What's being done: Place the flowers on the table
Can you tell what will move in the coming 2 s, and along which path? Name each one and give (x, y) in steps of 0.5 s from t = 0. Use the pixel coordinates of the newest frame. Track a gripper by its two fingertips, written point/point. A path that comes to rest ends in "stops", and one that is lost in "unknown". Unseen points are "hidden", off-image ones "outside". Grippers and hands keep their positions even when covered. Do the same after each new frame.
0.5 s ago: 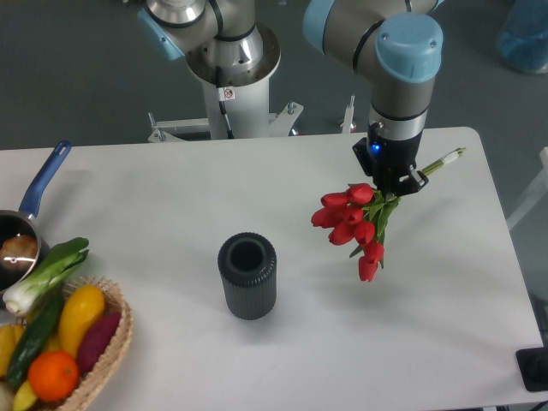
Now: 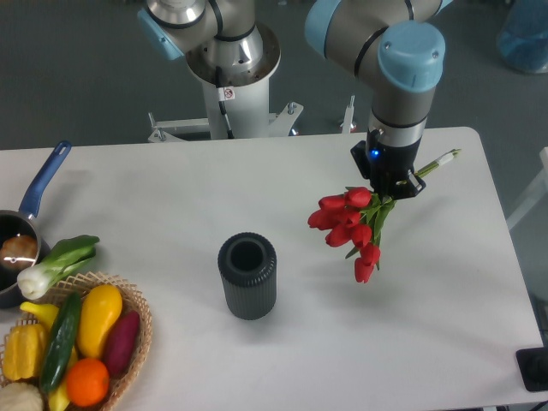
red tulip bouquet: (362, 217) (353, 226) (343, 238) (331, 257) (331, 258)
green bok choy: (58, 265) (69, 261) stops
black robot gripper: (384, 193)/(390, 200) (375, 205)/(381, 212) (363, 217)/(369, 223) (353, 215)/(368, 235) (348, 211)/(372, 239)

